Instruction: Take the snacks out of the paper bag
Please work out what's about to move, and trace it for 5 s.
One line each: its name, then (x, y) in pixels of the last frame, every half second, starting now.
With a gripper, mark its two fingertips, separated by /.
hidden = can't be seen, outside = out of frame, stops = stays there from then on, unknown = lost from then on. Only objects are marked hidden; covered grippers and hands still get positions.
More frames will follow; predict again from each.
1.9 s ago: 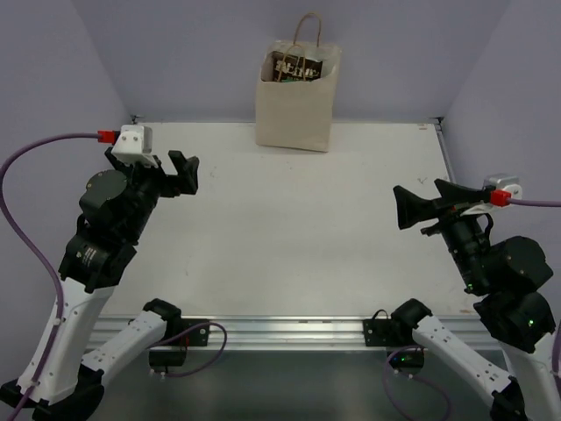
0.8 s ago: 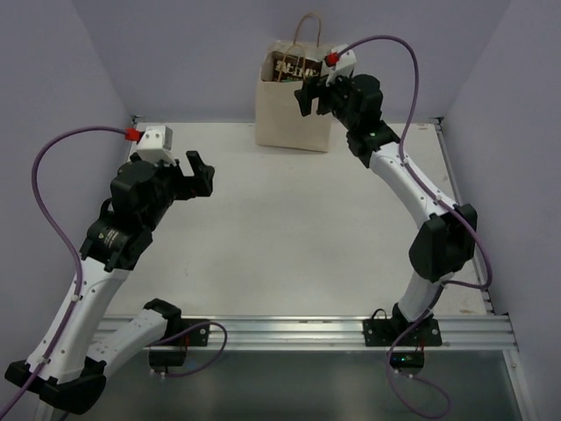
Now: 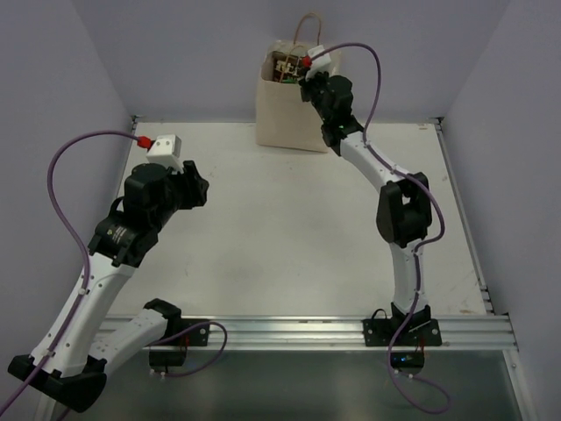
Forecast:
paper bag: (297, 96) (300, 147) (301, 187) (300, 187) (300, 187) (300, 187) (304, 187) (325, 183) (337, 181) stops
green snack packet: (297, 83) hidden (314, 182) (310, 177) (309, 177) (309, 177) (310, 180) (326, 177) (342, 170) (340, 172) (337, 175)
brown chip bag: (296, 72) (311, 121) (315, 161) (312, 157) (312, 157) (312, 157) (314, 160) (329, 159) (337, 153) (334, 155) (332, 156)
pink chip bag: hidden hidden (286, 178) (289, 178) (289, 178) (289, 178) (290, 180) (310, 183) (327, 177) (327, 182) (326, 186)
teal snack packet: hidden hidden hidden hidden hidden hidden (304, 194) (314, 201) (325, 197) (323, 202) (320, 204)
cream and orange chip bag: hidden (292, 136) (281, 192) (287, 188) (288, 188) (288, 188) (286, 193) (298, 203) (313, 198) (312, 204) (311, 206)
robot's left gripper: (189, 184)/(207, 183) (186, 176)/(203, 176) (178, 175)/(195, 175) (180, 175)/(198, 175) (184, 175)/(203, 174) (188, 175)/(207, 176) (190, 179)/(208, 180) (217, 164)/(234, 166) (288, 179)/(302, 182) (315, 177)/(329, 173) (328, 172)/(341, 166)
robot's right gripper: (297, 69)/(297, 69) (296, 123)/(296, 123) (280, 195)/(280, 195) (285, 211)/(313, 198) (339, 173)/(374, 162) (329, 133)/(352, 125) (331, 134)/(331, 134) (358, 131)/(358, 131) (356, 143)/(356, 143) (353, 146)/(353, 146) (349, 149)/(349, 149)

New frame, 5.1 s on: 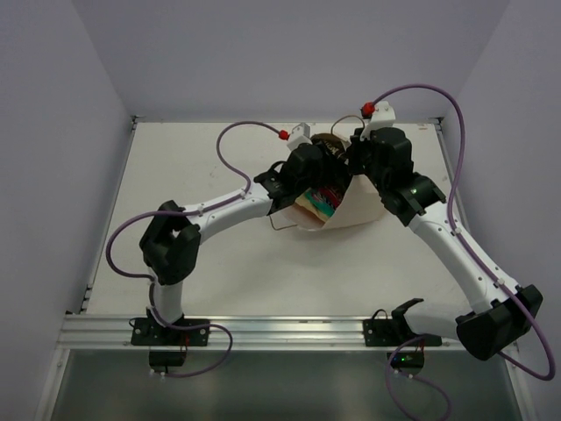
green snack packet: (336, 175) (333, 179) (333, 179) (333, 180) (331, 182) (330, 182) (327, 184) (324, 186) (323, 193) stops
brown chip bag: (331, 156) (328, 160) (328, 160) (327, 161) (325, 163) (324, 164) (322, 166) (327, 169) stops
robot's left gripper: (333, 171)/(345, 165) (321, 175)/(335, 167) (320, 180)/(333, 173) (319, 182)/(331, 175) (316, 184)/(329, 177) (320, 184)/(332, 176) (327, 179)/(327, 179) (306, 171)/(306, 171) (251, 159)/(251, 159) (292, 203)/(312, 195) (316, 198)/(328, 192)
robot's right gripper: (348, 150)/(348, 150) (345, 154)/(345, 154) (345, 154)/(345, 154) (345, 155)/(345, 155) (343, 158)/(343, 158) (339, 162)/(339, 162) (336, 168)/(336, 168) (348, 165)/(348, 165) stops

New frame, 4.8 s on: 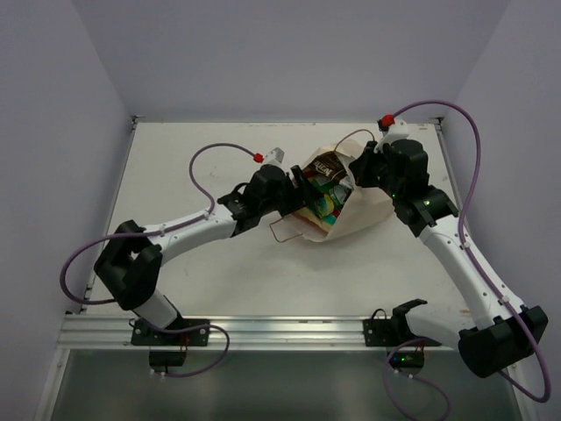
green snack packet: (323, 193) (322, 195) (235, 174) (225, 164) (222, 178) (218, 185) stops
brown chip bag: (329, 170) (328, 172) (330, 173) (330, 173) (330, 173) (334, 173) (338, 172) (313, 173) (216, 124) (172, 127) (157, 162)
pink chip bag: (323, 189) (323, 189) (325, 190) (325, 190) (325, 191) (330, 195) (334, 196) (337, 190) (336, 184) (331, 184) (327, 184)
cream and orange chip bag: (310, 206) (310, 208) (312, 208) (312, 208) (312, 208) (316, 211) (320, 213) (322, 213) (320, 209) (316, 206) (313, 206)
robot's left gripper: (305, 202)/(323, 194) (318, 198)/(318, 198) (227, 164)/(227, 164) (224, 158)/(224, 158) (247, 187)/(268, 175) (321, 194)/(344, 183) (344, 173)/(355, 166) (325, 164)/(325, 164) (207, 99)/(207, 99) (180, 102)/(180, 102) (142, 170)/(158, 158)
robot's right gripper: (351, 165)/(351, 165) (351, 166)/(351, 166) (353, 166)/(353, 166) (353, 166)/(353, 166) (352, 167)/(352, 167) (357, 166)/(357, 166) (362, 163)/(362, 163) (364, 164)/(364, 164) (363, 165)/(363, 165) (354, 165)/(354, 165) (349, 170)/(349, 170)

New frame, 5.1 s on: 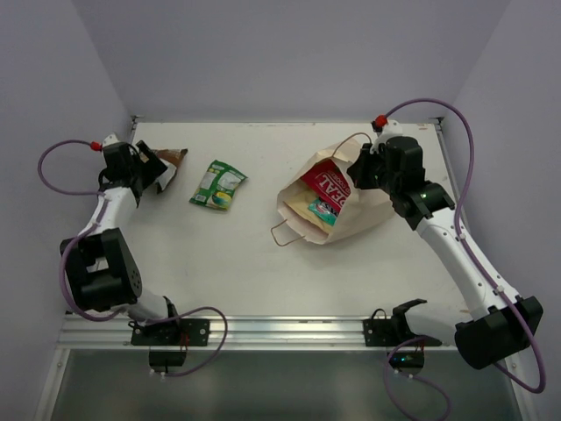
paper bag: (337, 193) (339, 191) (339, 192) (340, 193) (340, 192) (343, 196) (347, 195) stops
pink chip bag: (327, 184) (332, 185) (332, 186) (332, 188) (332, 187) (329, 193) (233, 117) (266, 123) (273, 160) stops
teal snack packet: (324, 210) (329, 210) (329, 213) (327, 216) (325, 213) (330, 217) (343, 205) (342, 206) (340, 210) stops
cream and orange chip bag: (313, 206) (316, 205) (317, 209) (319, 212) (318, 212) (318, 214) (328, 205) stops
robot's left gripper: (140, 181)/(162, 163) (241, 182)/(264, 170) (319, 209)/(342, 200) (326, 203)/(348, 192) (340, 190)/(342, 189) (322, 179)/(322, 179) (244, 118)/(244, 118) (276, 96)/(276, 96) (264, 197)/(277, 190) (290, 200)/(310, 198) (310, 210)/(330, 212)
robot's right gripper: (349, 170)/(349, 170) (355, 168)/(355, 168) (355, 168)/(355, 168) (353, 170)/(353, 170) (350, 173)/(350, 173) (357, 173)/(357, 173) (363, 176)/(363, 176) (362, 177)/(362, 177) (357, 184)/(357, 184) stops

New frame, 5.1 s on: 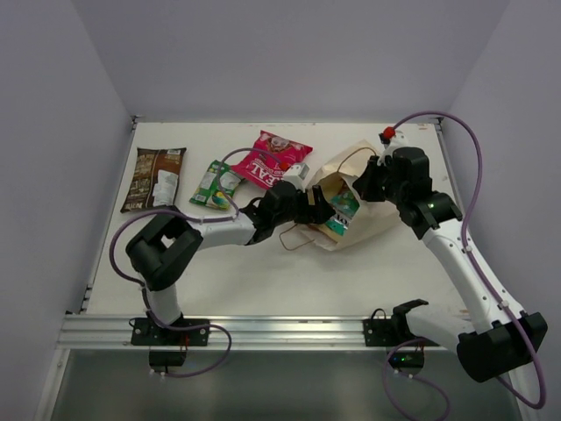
paper bag: (349, 197) (352, 199) (352, 201) (352, 201) (352, 201) (353, 200) (354, 200) (356, 201) (363, 205) (376, 204) (379, 204)
teal snack packet: (341, 211) (343, 213) (330, 214) (269, 218) (215, 246) stops
cream and orange chip bag: (330, 208) (334, 208) (334, 208) (334, 206) (335, 206) (336, 206) (335, 205) (335, 206) (323, 199) (265, 177) (276, 205)
robot's left gripper: (314, 209)/(335, 211) (331, 215)/(339, 215) (331, 212)/(331, 212) (258, 210)/(258, 210) (227, 245)/(239, 243) (269, 222)/(291, 217) (310, 225)/(330, 215) (330, 217)/(330, 217) (313, 194)/(313, 194) (251, 154)/(251, 154) (266, 209)/(266, 209)
robot's right gripper: (355, 184)/(355, 184) (354, 185)/(354, 185) (357, 187)/(357, 187) (362, 185)/(362, 185) (362, 186)/(362, 186) (363, 185)/(363, 185) (358, 185)/(358, 185) (357, 187)/(357, 187) (367, 189)/(367, 189) (377, 194)/(377, 194) (388, 187)/(388, 187)

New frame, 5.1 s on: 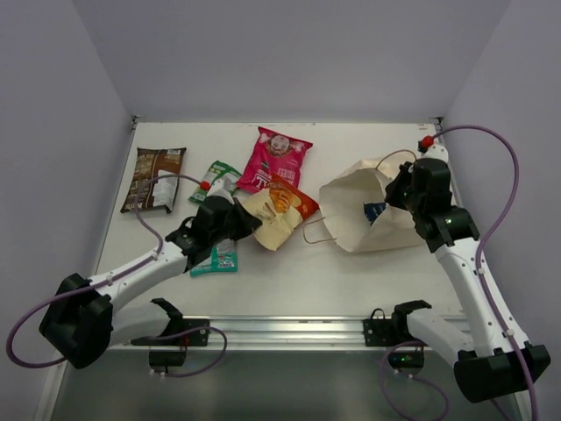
paper bag: (380, 204) (379, 206) (372, 212) (371, 214) (374, 214) (379, 218) (385, 218) (393, 218) (395, 218) (382, 203) (357, 163)
cream and orange chip bag: (279, 211) (287, 231) (290, 237) (290, 237) (291, 236) (293, 234) stops
blue chip bag: (379, 214) (377, 214) (373, 221) (371, 223) (370, 223) hidden hidden (278, 202) (187, 196) (172, 231) (171, 233)
robot's left gripper: (260, 221)/(260, 221) (266, 253)/(273, 250) (258, 196)/(282, 197) (319, 220)/(341, 227) (344, 233)/(367, 228) (362, 228)/(373, 224) (353, 225)/(353, 225) (277, 178)/(277, 178) (174, 190)/(174, 190) (145, 247)/(158, 233) (109, 220)/(139, 196)
robot's right gripper: (389, 187)/(389, 187) (389, 181)/(389, 181) (380, 192)/(380, 192) (381, 192)/(381, 192) (375, 195)/(375, 195) (368, 200)/(368, 200) (378, 198)/(378, 198) (393, 200)/(393, 200) (388, 201)/(388, 201) (391, 186)/(391, 186) (389, 129)/(389, 129)

